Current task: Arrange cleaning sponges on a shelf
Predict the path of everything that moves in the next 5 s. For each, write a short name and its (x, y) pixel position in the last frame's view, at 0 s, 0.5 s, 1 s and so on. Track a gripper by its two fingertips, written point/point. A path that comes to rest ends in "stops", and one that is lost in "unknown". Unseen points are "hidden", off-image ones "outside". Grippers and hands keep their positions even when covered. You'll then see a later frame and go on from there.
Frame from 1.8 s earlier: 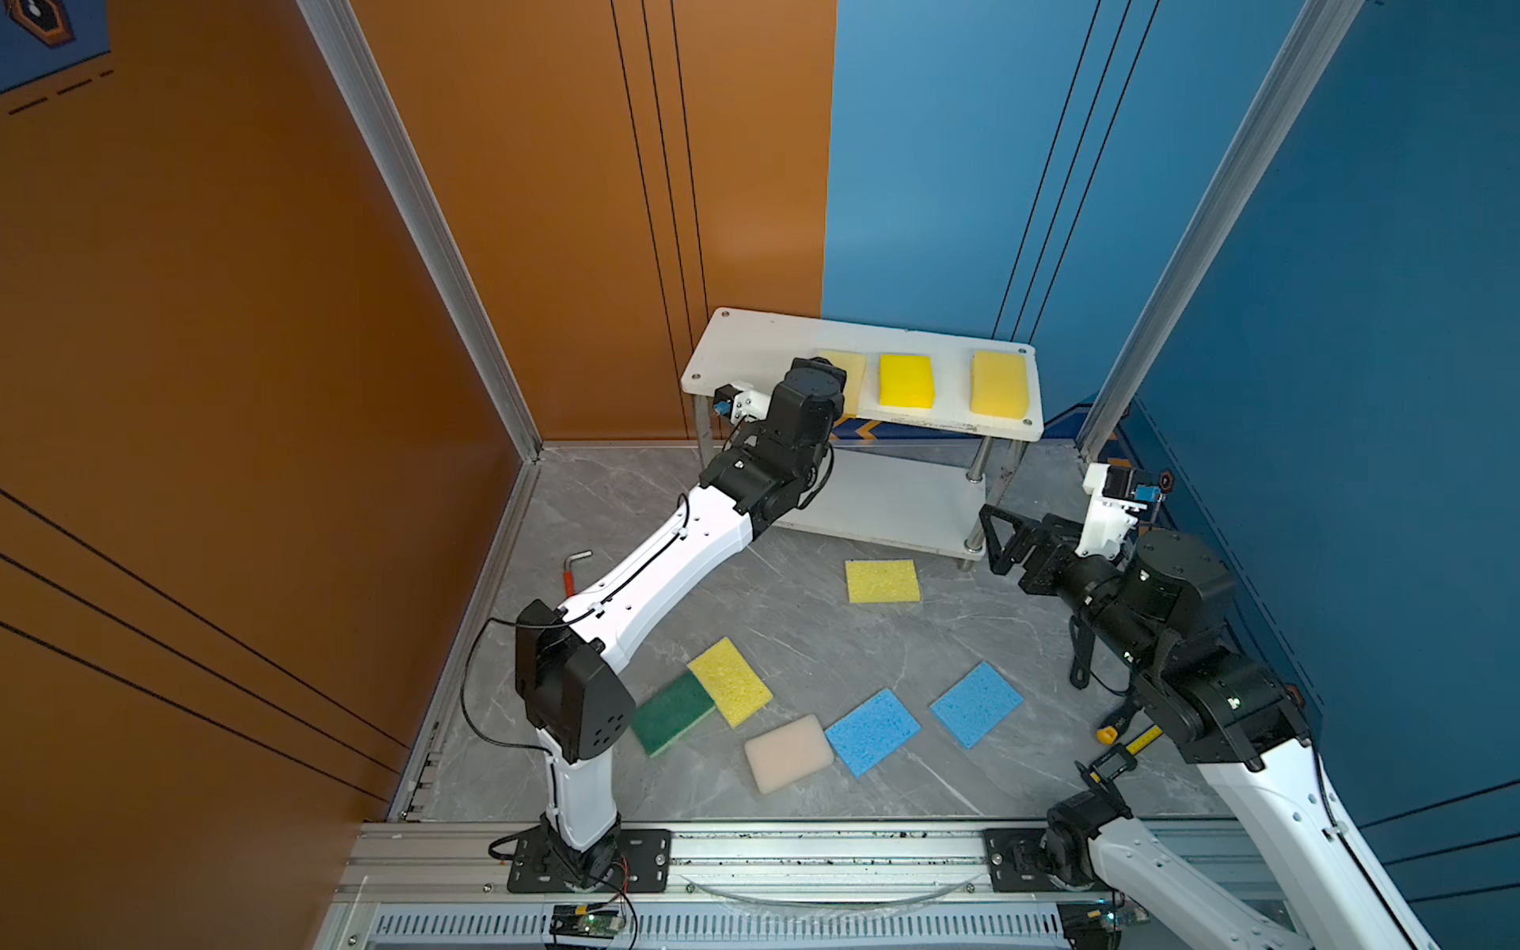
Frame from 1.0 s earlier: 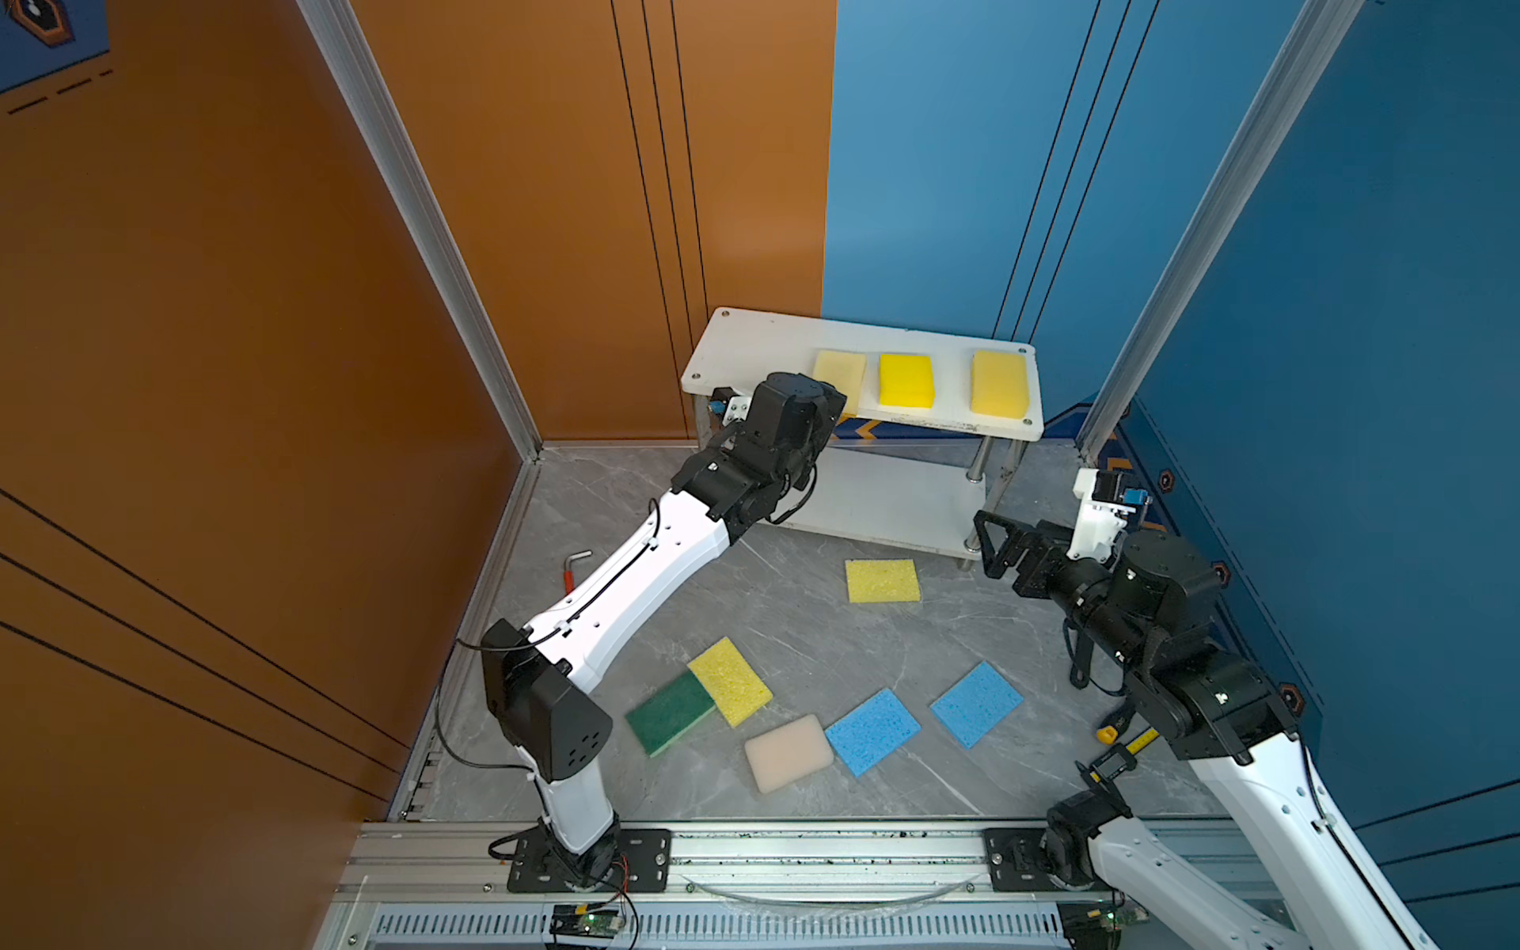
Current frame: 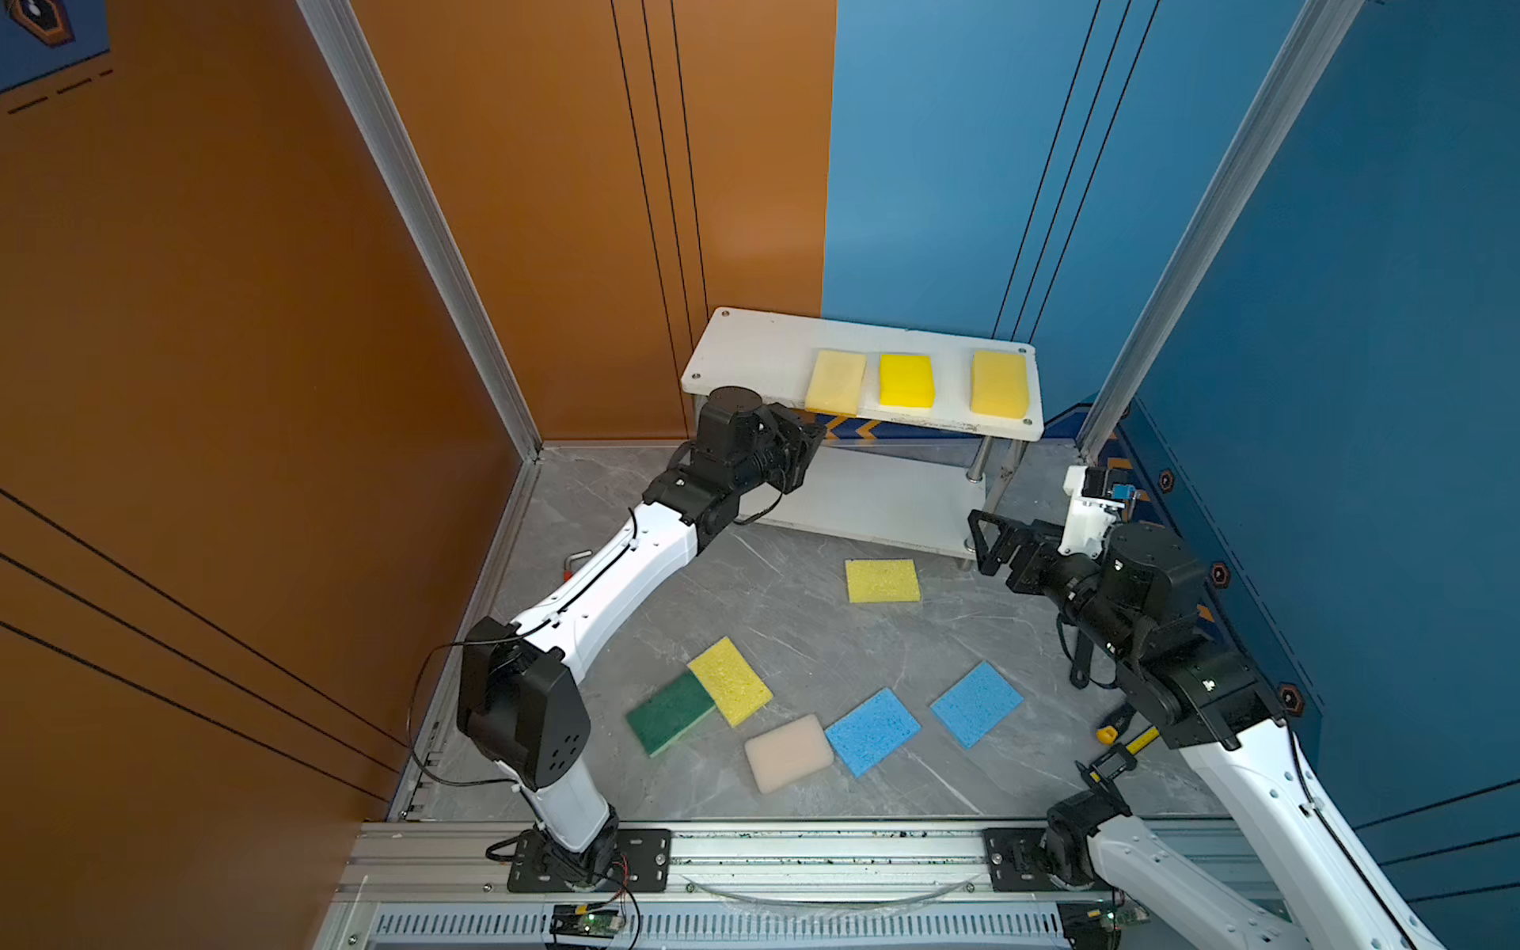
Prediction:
robot's left gripper: (824, 426)/(824, 425) (832, 414)/(833, 412) (836, 407)/(836, 405) (838, 405)/(838, 404) (835, 415)/(835, 413) (818, 467)/(819, 466) (715, 568)/(746, 532) (672, 660)/(717, 621) (671, 664)/(719, 625) (671, 658)/(719, 621) (664, 655)/(709, 614)
robot's right gripper: (972, 515)/(1031, 524) (972, 514)/(1032, 523) (971, 512)/(1029, 522) (971, 509)/(1029, 519) (971, 509)/(1028, 522) (965, 515)/(1021, 530) (880, 617)/(939, 619) (839, 672)/(897, 655) (865, 616)/(925, 624) (845, 580)/(900, 586) (816, 586)/(867, 584)

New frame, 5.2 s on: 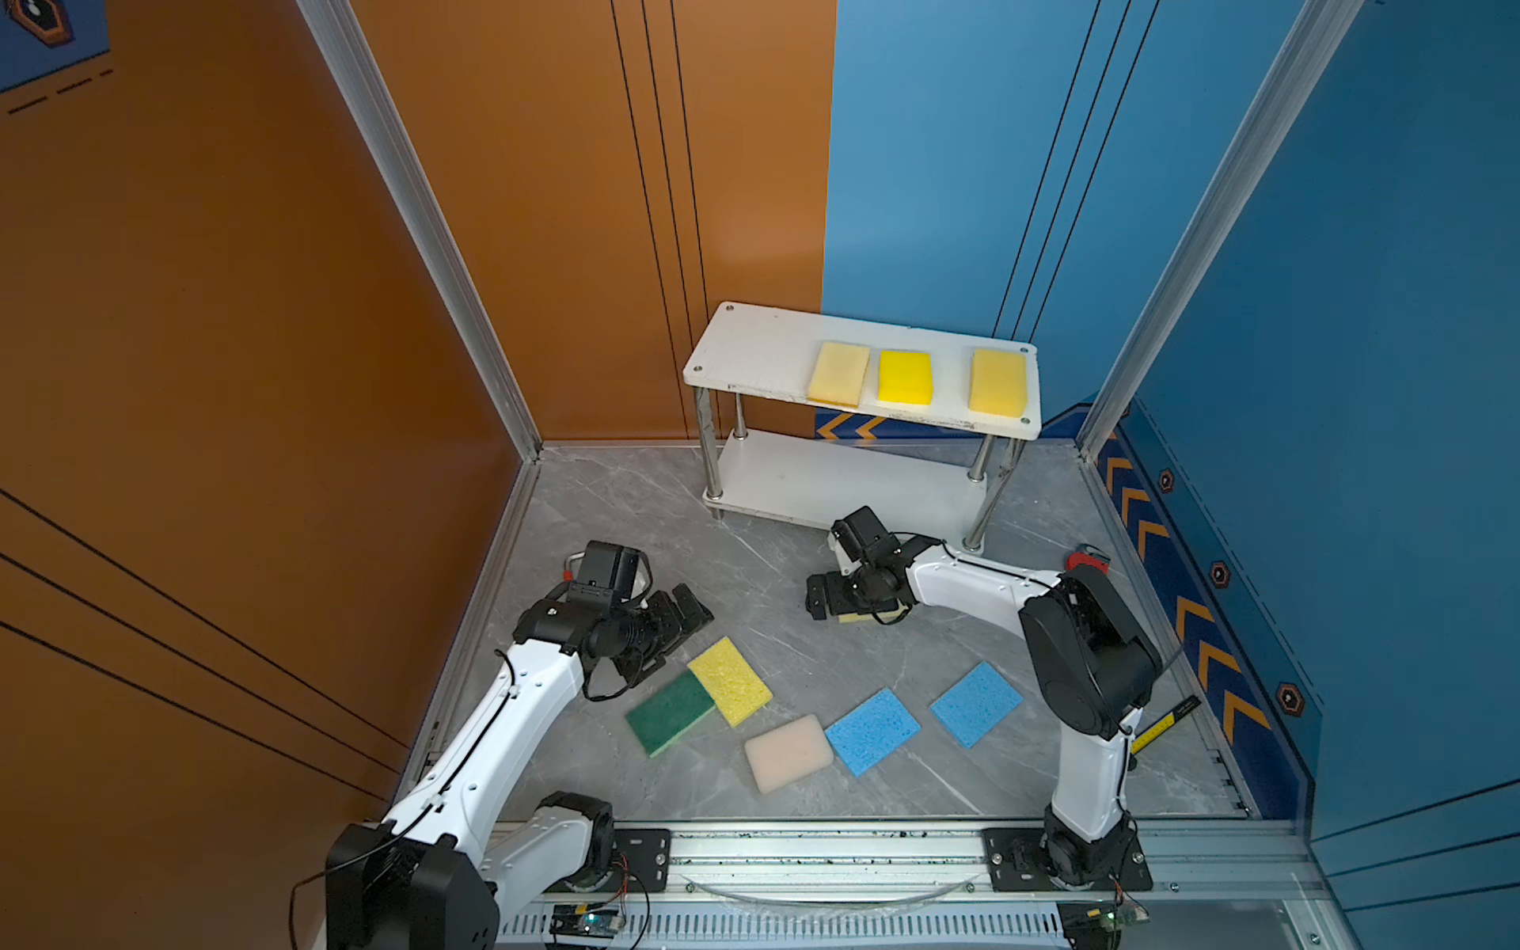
light yellow porous sponge: (864, 603) (864, 613) (862, 617) (838, 616) (823, 617) (822, 620) (822, 620) (822, 621) (822, 622) (819, 620) (807, 590)
robot's left gripper: (665, 657)/(711, 617) (683, 638)/(731, 604) (730, 617)/(785, 603) (745, 605)/(801, 621) (774, 602)/(829, 621) (797, 603)/(850, 626) (792, 609)/(843, 634) (790, 615)/(841, 641) (788, 620)/(839, 645) (794, 624)/(833, 643) (781, 610)/(822, 627)
robot's right gripper: (808, 607)/(858, 601) (839, 635)/(893, 632) (859, 631)/(909, 645) (817, 591)/(863, 604) (851, 587)/(899, 601) (924, 602)/(970, 626) (927, 611)/(973, 638) (918, 616)/(965, 643) stops

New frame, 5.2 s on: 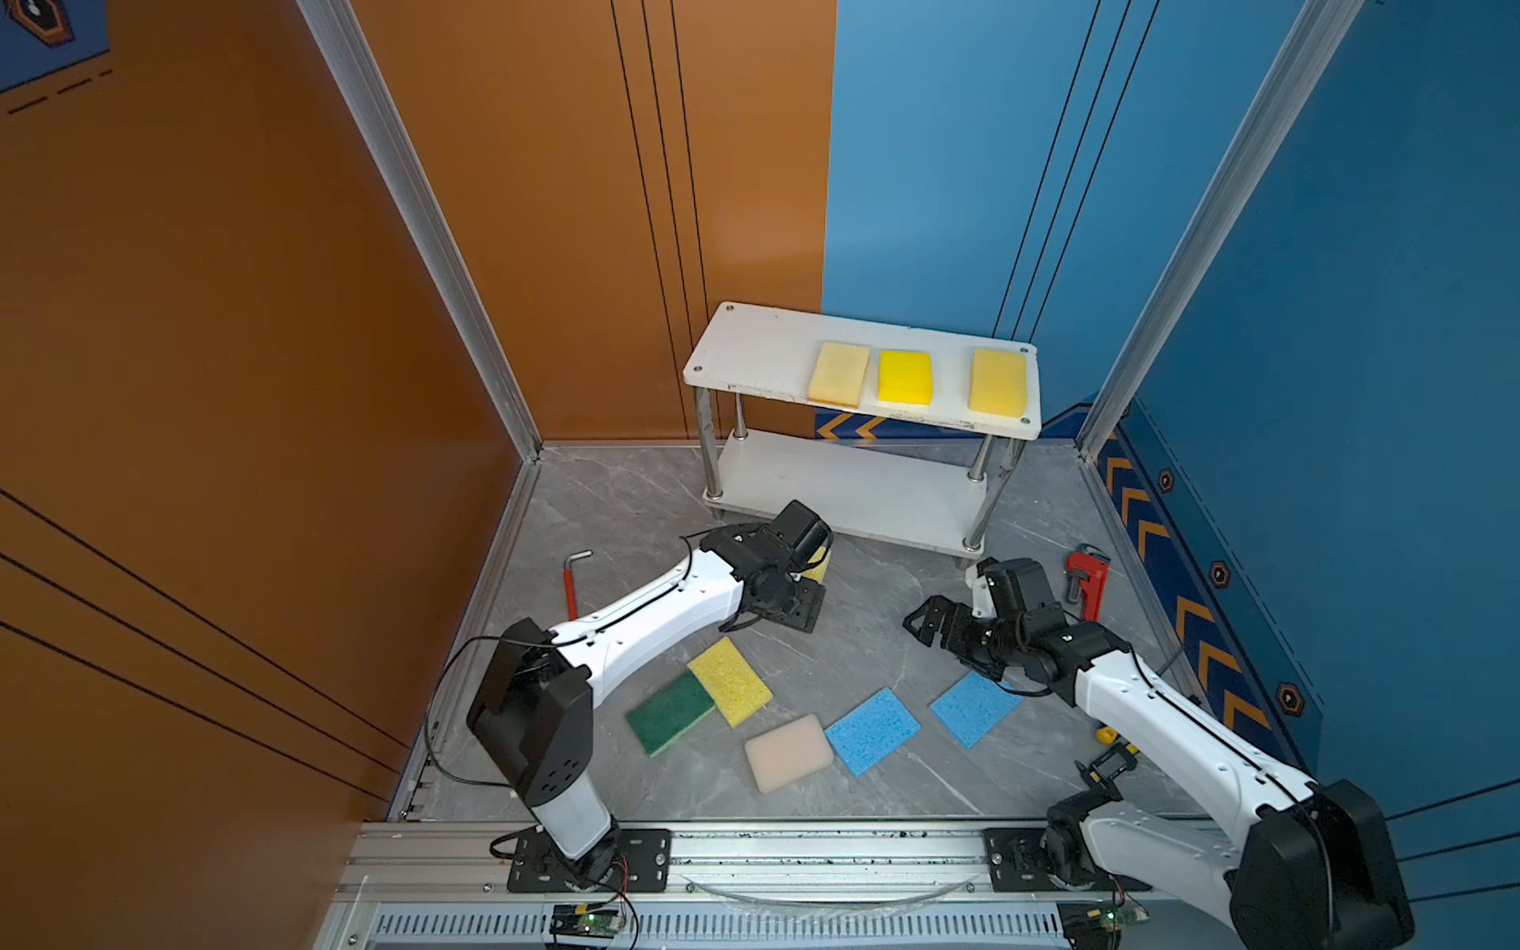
light yellow porous sponge: (800, 572) (762, 489) (766, 433) (769, 377) (777, 347) (784, 373) stops
robot's left gripper: (766, 598)/(810, 612) (725, 530)/(778, 536) (728, 414)/(781, 414) (742, 381)/(791, 377) (747, 386)/(797, 383) (745, 379)/(805, 377) (719, 371)/(782, 366) (699, 427)/(744, 422) (753, 449)/(791, 446) (765, 421)/(802, 418) (772, 412)/(807, 408)
robot's right gripper: (905, 623)/(952, 649) (881, 635)/(928, 657) (865, 639)/(913, 656) (864, 642)/(912, 659) (866, 649)/(914, 667) (869, 649)/(917, 666) (861, 655)/(909, 672) (857, 659)/(905, 675) (860, 656)/(906, 671) (874, 650)/(920, 668) (879, 645)/(924, 666)

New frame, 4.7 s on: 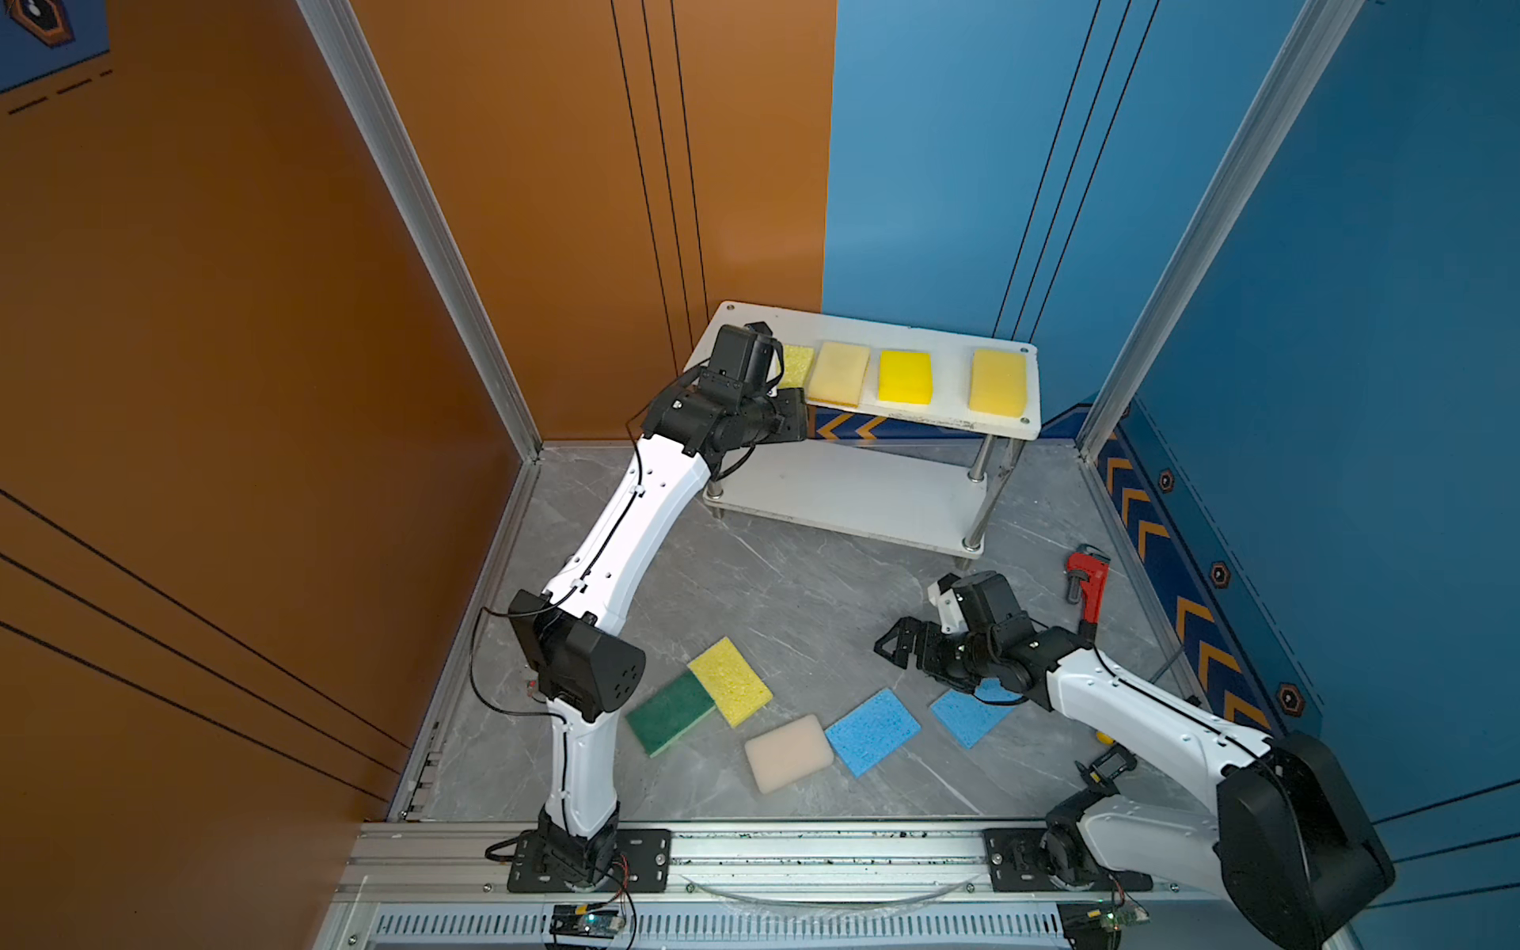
robot's left gripper: (772, 414)/(808, 411) (773, 406)/(808, 403) (766, 439)/(802, 438) (757, 426)/(773, 425) (765, 402)/(781, 401) (771, 402)/(786, 400) (758, 434)/(783, 431) (656, 483)/(685, 456) (671, 461)/(692, 428) (681, 434)/(699, 401) (703, 424)/(718, 392)
robot's right gripper: (876, 648)/(922, 667) (880, 645)/(925, 666) (878, 649)/(923, 670) (869, 654)/(914, 674) (876, 645)/(920, 667) (878, 640)/(922, 663) (880, 634)/(924, 657) (959, 574)/(988, 618) (1015, 538)/(1028, 592) (1019, 505)/(1025, 558) (1010, 487)/(1015, 538)

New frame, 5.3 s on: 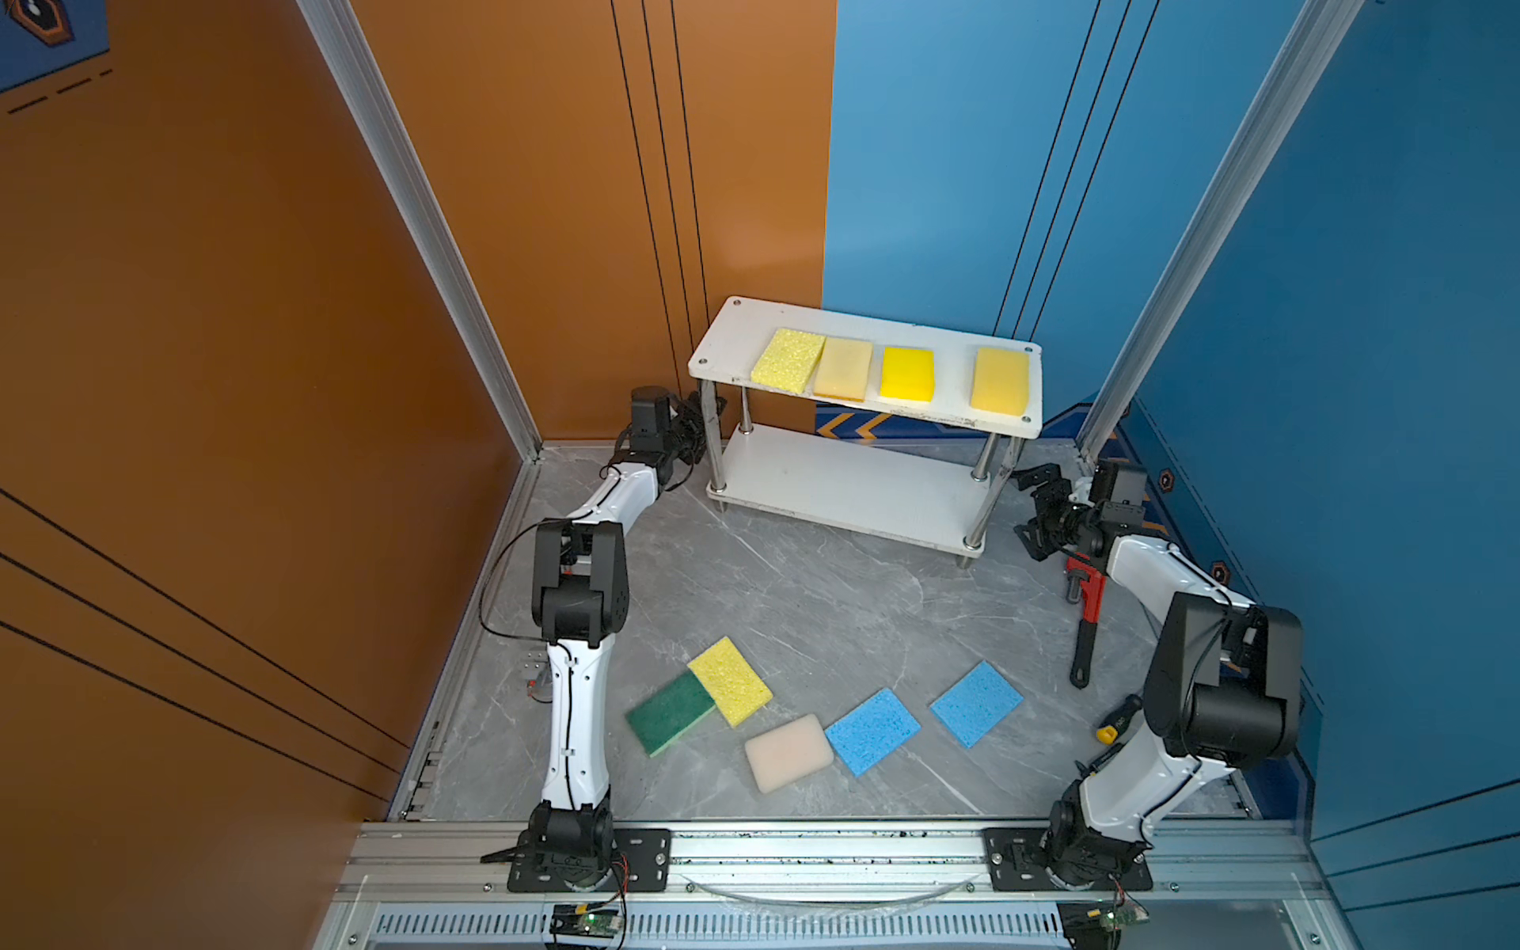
white two-tier shelf: (864, 420) (867, 423) (862, 437) (854, 449) (846, 461) stops
pale yellow sponge: (843, 368) (846, 373) (846, 392) (838, 408) (830, 423) (824, 435) stops
bright yellow sponge: (907, 373) (912, 378) (912, 392) (904, 404) (896, 416) stops
golden yellow sponge: (1000, 380) (1005, 382) (1007, 394) (998, 400) (990, 406) stops
light yellow porous sponge: (786, 361) (789, 366) (784, 385) (774, 404) (765, 423) (758, 437) stops
robot's left gripper: (713, 429)/(727, 397) (720, 442)/(733, 412) (716, 455)/(731, 425) (704, 495)/(722, 465) (662, 515)/(682, 482) (620, 587)/(649, 547) (606, 685)/(639, 642) (645, 724)/(692, 695) (653, 707)/(704, 687) (652, 698)/(707, 679) (630, 668)/(683, 642)
robot's right gripper: (1007, 476)/(1016, 526) (995, 477)/(1014, 525) (981, 483)/(1005, 529) (980, 493)/(1004, 540) (994, 502)/(1018, 550) (1020, 563)/(1046, 616) (950, 639)/(995, 683) (952, 701)/(1010, 739) (949, 694)/(1006, 732) (908, 676)/(970, 697) (759, 706)/(812, 674)

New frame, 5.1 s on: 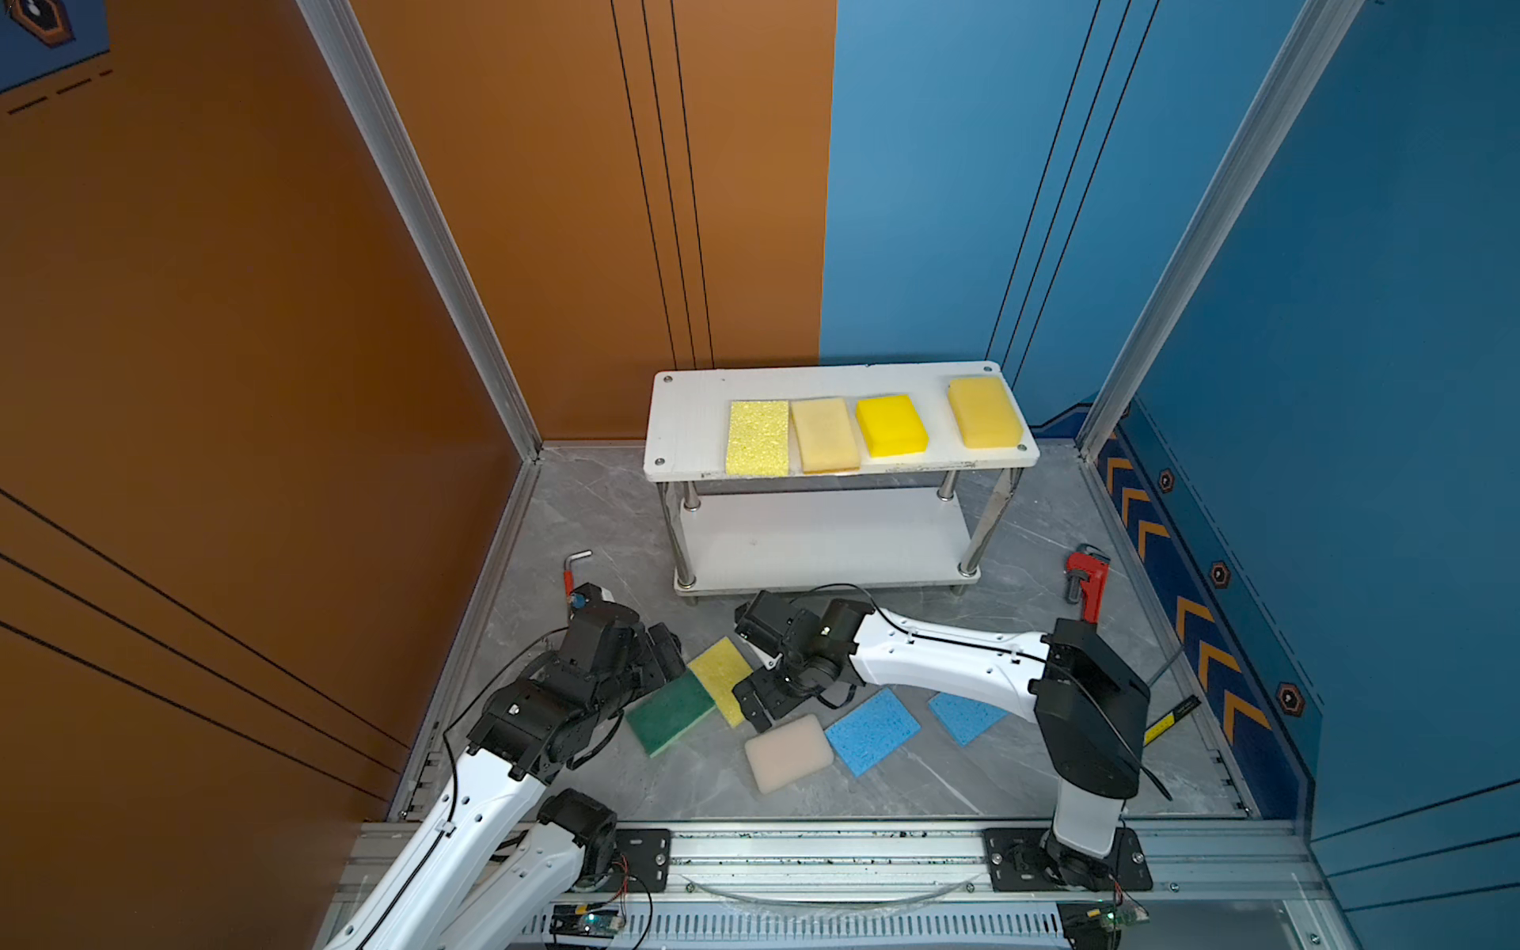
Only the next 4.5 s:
yellow porous sponge: (729, 682) (729, 682) (729, 682) (729, 682) (729, 680) (739, 678) (759, 653) (768, 640) stops
robot's left gripper: (625, 669)/(678, 642) (599, 680)/(653, 647) stops
robot's right gripper: (747, 712)/(797, 677) (720, 723)/(764, 681) (721, 722)/(762, 676) (718, 716)/(759, 670) (714, 714)/(755, 670) (733, 702)/(768, 671) (756, 669)/(795, 644) (759, 643)/(800, 620) (764, 634)/(808, 612) (754, 653)/(806, 628)

